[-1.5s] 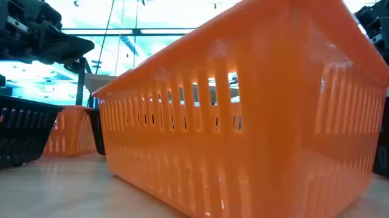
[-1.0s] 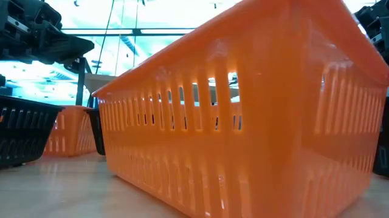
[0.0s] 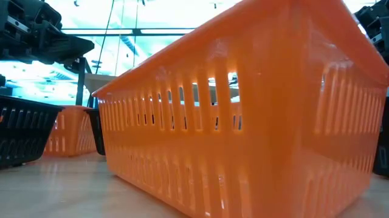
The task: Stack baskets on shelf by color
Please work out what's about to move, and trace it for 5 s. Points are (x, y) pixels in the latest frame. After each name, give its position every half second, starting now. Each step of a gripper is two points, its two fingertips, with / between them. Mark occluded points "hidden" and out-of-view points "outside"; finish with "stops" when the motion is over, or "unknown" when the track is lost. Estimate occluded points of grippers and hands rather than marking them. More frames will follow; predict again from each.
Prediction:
robot's left gripper: (93, 46)/(91, 45) (93, 46)/(91, 45) (93, 46)/(91, 45) (93, 47)/(91, 45) (93, 46)/(91, 45) (93, 46)/(91, 45) (93, 46)/(91, 45) (93, 47)/(91, 45) (91, 16)/(89, 13) outside outside

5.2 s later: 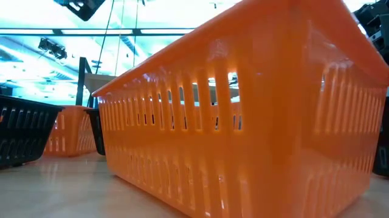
orange slotted plastic basket: (68, 130) (68, 130) (68, 130) (68, 130) (68, 130) (68, 130) (54, 117) (51, 119) (56, 131) stops
orange slotted plastic basket: (249, 118) (249, 118) (249, 118) (249, 118) (249, 118) (249, 118) (250, 118) (254, 117) (260, 117) stops
black slotted plastic basket: (131, 133) (131, 133) (131, 133) (131, 133) (131, 133) (131, 133) (134, 134) (138, 134) (143, 133) stops
black slotted plastic basket: (12, 131) (12, 131) (14, 131) (18, 131) (20, 131) (20, 131) (18, 131) (16, 130) (15, 131) (14, 131) (10, 131)
robot's left gripper: (83, 2)/outside (52, 59)/(13, 43) (56, 113)/(25, 109) (50, 112)/(22, 105) (85, 108)/(70, 105) (108, 108)/(106, 104) (105, 128)/(103, 126) (109, 114)/(105, 109) (84, 76)/(68, 67) (58, 110)/(40, 108) (62, 112)/(46, 107)
robot's right gripper: (305, 49)/(304, 49) (305, 49)/(304, 49) (304, 46)/(304, 46) (304, 41)/(304, 42) (304, 41)/(303, 41) stops

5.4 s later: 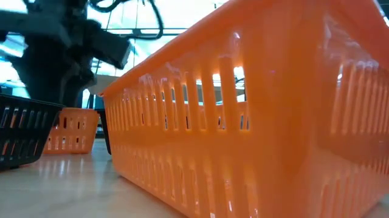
orange slotted plastic basket: (59, 131) (68, 122) (105, 57) (126, 31) (125, 59) (124, 65) stops
robot's left gripper: (65, 128)/(52, 127) (62, 118)/(61, 118) (99, 30)/(99, 30) (136, 17)/(136, 17) (125, 59)/(125, 59) (128, 64)/(129, 64) (122, 63)/(123, 62) (121, 61)/(122, 60) (121, 60)/(121, 59) (143, 31)/(144, 28) outside

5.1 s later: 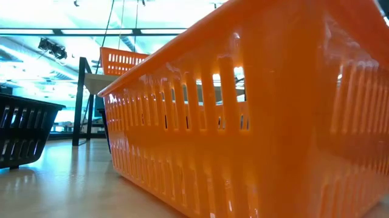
black slotted plastic basket: (143, 133) (143, 133) (143, 133) (143, 133) hidden hidden hidden hidden (202, 25) (198, 36) (188, 52)
robot's left gripper: outside (130, 60)/(117, 54) (121, 95)/(108, 91) (117, 101)/(105, 98) (137, 130)/(127, 132) (154, 104)/(144, 104) (161, 111)/(145, 115) (146, 135)/(143, 136) (180, 53)/(180, 53) (192, 24)/(192, 24) (177, 52)/(177, 52)
robot's right gripper: (304, 38)/(303, 38) (303, 25)/(303, 25) outside outside outside outside outside outside stops

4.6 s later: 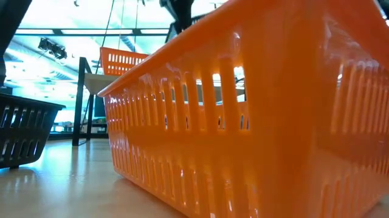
orange slotted plastic basket: (125, 63) (125, 63) (115, 59) (110, 58) (109, 58) (109, 58) (109, 58) (109, 58) (110, 57) (114, 61) (114, 61)
black slotted plastic basket: (197, 38) (186, 56) hidden hidden hidden hidden hidden hidden hidden hidden hidden
robot's left gripper: (187, 33)/(188, 33) (174, 53)/(174, 53) (162, 69)/(162, 69) (170, 64)/(172, 64) (171, 41)/(173, 40) (165, 23)/(166, 21) (146, 23)/(148, 22) (119, 38)/(119, 37) (105, 55)/(105, 54) (105, 57)/(105, 56) (124, 28)/(126, 26)

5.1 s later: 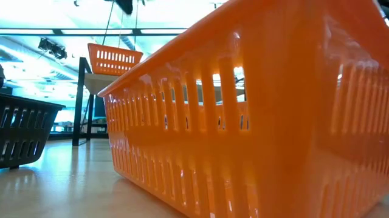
robot's left gripper: (128, 15)/(129, 12) (104, 45)/(102, 43) (108, 57)/(108, 57) (109, 58)/(109, 58) (135, 55)/(135, 55) (128, 59)/(128, 59) (146, 38)/(147, 37) (189, 9)/(189, 5) outside (175, 22)/(173, 18) outside
robot's right gripper: outside outside outside outside outside outside outside (294, 16)/(294, 16) (290, 10)/(290, 11) (253, 9)/(253, 10) (231, 44)/(239, 51)

